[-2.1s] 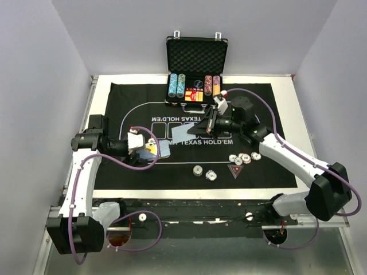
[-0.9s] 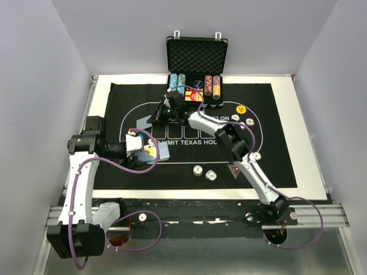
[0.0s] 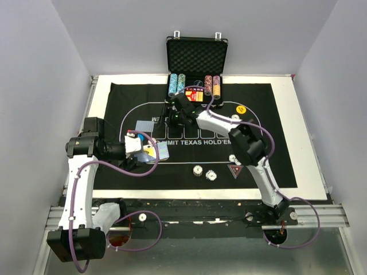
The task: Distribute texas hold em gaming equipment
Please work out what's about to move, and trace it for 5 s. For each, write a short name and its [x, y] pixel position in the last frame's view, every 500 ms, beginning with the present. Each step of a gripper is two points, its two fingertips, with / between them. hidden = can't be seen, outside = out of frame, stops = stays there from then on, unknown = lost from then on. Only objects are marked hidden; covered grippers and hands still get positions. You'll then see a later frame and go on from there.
blue-backed playing card: [158, 151] [158, 151] [158, 151] [158, 151] [158, 151] [158, 151] [158, 150] [160, 150] [164, 150] [169, 145] [178, 138]
robot's right gripper: [156, 128]/[169, 132] [180, 123]/[191, 129] [164, 144]/[175, 148] [161, 146]/[170, 150] [164, 149]/[170, 152] [165, 146]/[174, 150] [159, 152]/[169, 154] [162, 151]/[170, 153] [168, 149]/[172, 151] [174, 146]/[175, 146] [189, 134]/[189, 134]

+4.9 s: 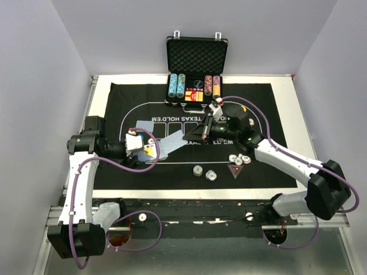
blue-backed playing card: [173, 142] [198, 124] [235, 116] [254, 117] [259, 119] [257, 118] hidden [257, 118] stops
blue-backed playing card: [157, 151] [157, 151] [157, 151] [157, 151] [157, 151] [157, 152] [157, 152] [157, 152] [158, 152] [161, 152] [165, 150]
robot's right gripper: [185, 137]/[185, 137] [211, 119]/[211, 119] [245, 114]/[245, 114] [266, 110]/[266, 110] [269, 122]/[269, 122] [264, 119]/[268, 129] [236, 105]/[247, 118] [170, 145]/[183, 147] [158, 151]/[169, 152] [162, 151]/[168, 152] [169, 149]/[172, 150]

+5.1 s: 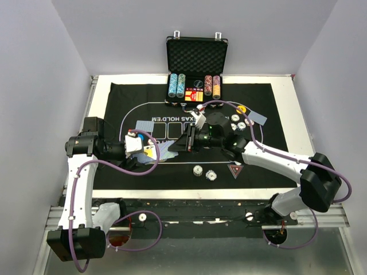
blue-backed playing card: [166, 150] [179, 141] [196, 139] [192, 136] [180, 143] [175, 144] [173, 143] [171, 140] [168, 141] [168, 143] [168, 146]
blue-backed playing card: hidden [177, 144] [194, 142] [189, 139] [177, 146] [172, 147] [170, 146] [169, 144] [166, 145] stops
robot's right gripper: [169, 149]/[171, 150] [186, 139]/[186, 139] [202, 140]/[202, 140] [200, 133]/[200, 133] [185, 142]/[185, 142] [181, 142]/[181, 142] [179, 142]/[179, 142] [177, 138]/[177, 138] [173, 141]/[173, 141] [173, 143]/[173, 143] [175, 146]/[175, 146]

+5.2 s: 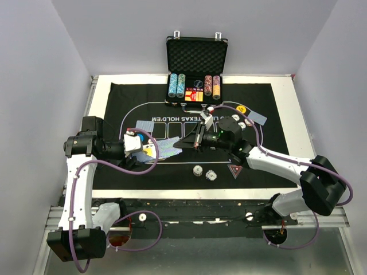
blue-backed playing card: [169, 147] [169, 148] [171, 149] [174, 150] [176, 150] [178, 151] [188, 147] [200, 146] [207, 157] [213, 154] [214, 156]
robot's right gripper: [174, 146]/[174, 146] [173, 146]/[174, 149] [176, 149]/[177, 151] [179, 153]/[180, 154] [183, 153]/[183, 153] [184, 153]/[184, 154] [184, 153]/[184, 153] [208, 147]/[208, 147] [211, 160]/[211, 160] [216, 156]/[216, 156] [218, 159]/[228, 164]

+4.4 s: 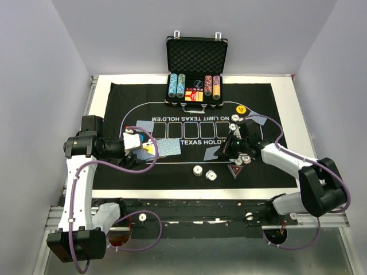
blue-backed playing card: [168, 147] [168, 147] [168, 148] [168, 148] [168, 147] [168, 148] [173, 147] [181, 135] [175, 114] [152, 120] [149, 123]
robot's right gripper: [215, 154]/[215, 154] [218, 160]/[226, 164] [212, 140]/[222, 146] [179, 139]/[189, 143] [168, 146]/[176, 150] [171, 147]/[173, 149] [178, 147]/[178, 147] [190, 136]/[190, 136] [177, 113]/[177, 113] [149, 118]/[149, 118] [147, 119]/[154, 124]

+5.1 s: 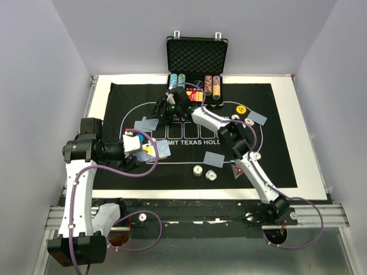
blue-backed playing card: [159, 149] [159, 150] [159, 150] [159, 150] [159, 150] [160, 150] [161, 150] [162, 149] [163, 148] [165, 147] [167, 146]
robot's right gripper: [147, 118]/[155, 124] [157, 119]/[170, 124] [171, 122]/[182, 127] [163, 146]/[175, 148] [164, 148]/[173, 151] [165, 148]/[171, 150] [166, 149]/[174, 151] [162, 152]/[168, 154] [168, 149]/[172, 150] [173, 148]/[174, 148] [180, 145]/[180, 145]

